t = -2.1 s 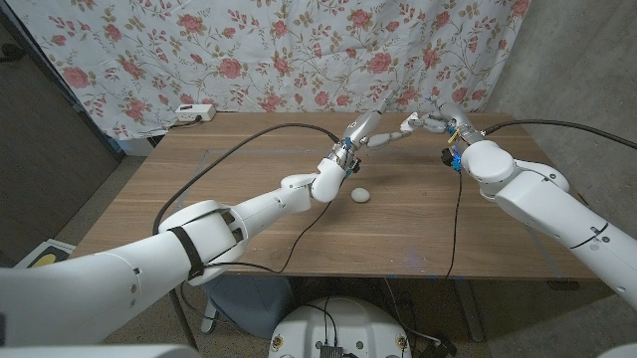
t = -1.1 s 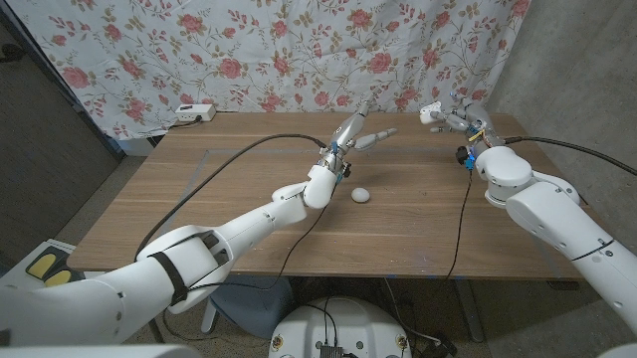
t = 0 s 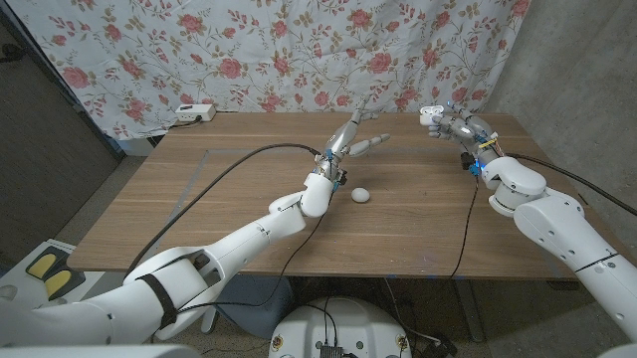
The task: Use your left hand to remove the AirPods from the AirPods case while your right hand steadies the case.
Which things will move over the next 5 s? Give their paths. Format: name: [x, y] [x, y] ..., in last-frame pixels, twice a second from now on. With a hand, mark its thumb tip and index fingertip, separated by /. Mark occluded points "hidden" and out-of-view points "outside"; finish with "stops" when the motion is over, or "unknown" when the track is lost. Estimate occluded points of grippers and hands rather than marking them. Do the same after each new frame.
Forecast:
white AirPods case: [431, 115] [431, 119] [431, 124] [430, 129] [428, 131] [426, 132] [424, 134] [422, 134] [420, 134] [416, 131] [412, 129]
white AirPod earbud: [427, 110] [427, 114] [426, 119] [425, 124] [423, 126] [421, 127] [419, 129] [417, 129] [415, 129] [411, 126] [407, 124]
left robot hand: [389, 136]/[369, 96] [388, 137]/[367, 98] [384, 135]/[365, 101] [380, 130]/[365, 106] [375, 123]/[362, 108] [374, 124]/[362, 108] [374, 124]/[362, 108] [372, 119]/[364, 107] [368, 116]/[365, 103] [366, 111]/[366, 94] [368, 106]/[366, 89]
right robot hand: [434, 118]/[449, 103] [433, 123]/[446, 108] [433, 128]/[445, 114] [432, 133]/[442, 119] [431, 135]/[435, 123] [429, 136]/[433, 124] [427, 138]/[430, 125] [425, 138]/[428, 125] [423, 138]/[426, 125] [419, 136]/[422, 123] [415, 134]/[418, 120]

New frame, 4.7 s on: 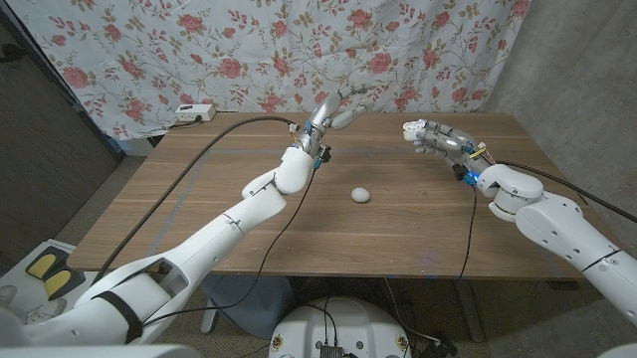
white AirPods case: [414, 130] [411, 129] [408, 127] [405, 125] [403, 124] [402, 123] [402, 122] stops
white AirPod earbud: [409, 125] [406, 124] [403, 122] [400, 120] [398, 119] [397, 118] [397, 117] stops
left robot hand: [366, 108]/[365, 91] [369, 104]/[367, 88] [373, 99]/[368, 85] [376, 96]/[370, 83] [377, 98]/[373, 85] [378, 100]/[377, 87] [379, 105]/[379, 92] [380, 109]/[379, 96] [381, 112]/[382, 99] [383, 114]/[384, 101] [384, 116]/[385, 104]
right robot hand: [417, 135]/[420, 121] [414, 133]/[416, 120] [411, 132]/[413, 118] [408, 130]/[410, 116] [406, 130]/[409, 115] [405, 129]/[408, 114] [405, 128]/[407, 113] stops

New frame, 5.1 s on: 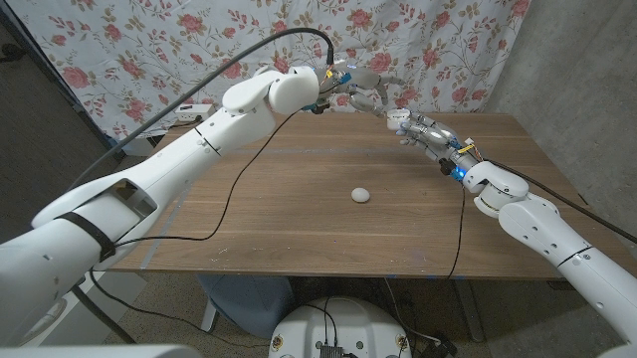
left robot hand: [384, 116]/[385, 104] [384, 116]/[386, 106] [385, 117]/[388, 109] [385, 119]/[389, 111] [386, 120]/[390, 113] stops

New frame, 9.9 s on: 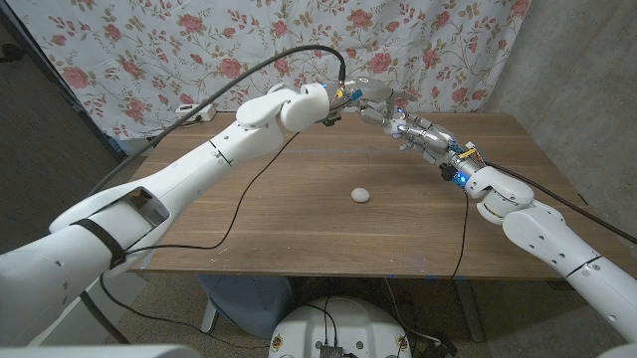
white AirPod earbud: [389, 118] [389, 118] [389, 118] [388, 117] [387, 115] [386, 113] [382, 111] [372, 109] [357, 111] [343, 118] [333, 130]
left robot hand: [388, 121]/[390, 116] [388, 121]/[390, 116] [388, 121]/[390, 116] [387, 118]/[389, 114] [386, 116]/[387, 111] [385, 113]/[386, 108] [381, 110]/[381, 106] [372, 109]/[371, 104] [358, 112]/[356, 107] [344, 119]/[342, 113] [333, 130]/[332, 125]

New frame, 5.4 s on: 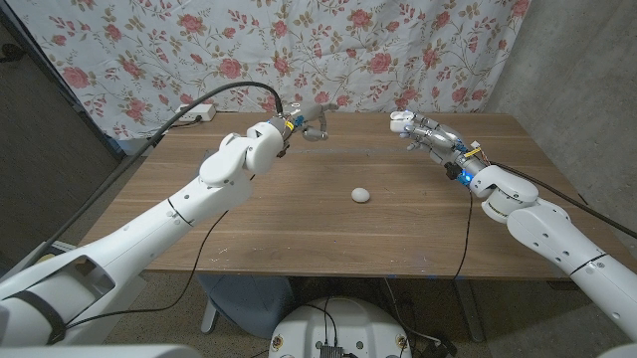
white AirPod earbud: [325, 137] [317, 144] [311, 150] [306, 156] [303, 161] [301, 165] [300, 169] stops
left robot hand: [325, 137]/[324, 132] [317, 144]/[316, 139] [311, 150]/[311, 145] [305, 155]/[306, 151] [301, 160]/[303, 156] [300, 164]/[302, 160] [298, 168]/[301, 164] [296, 171]/[299, 167] stops

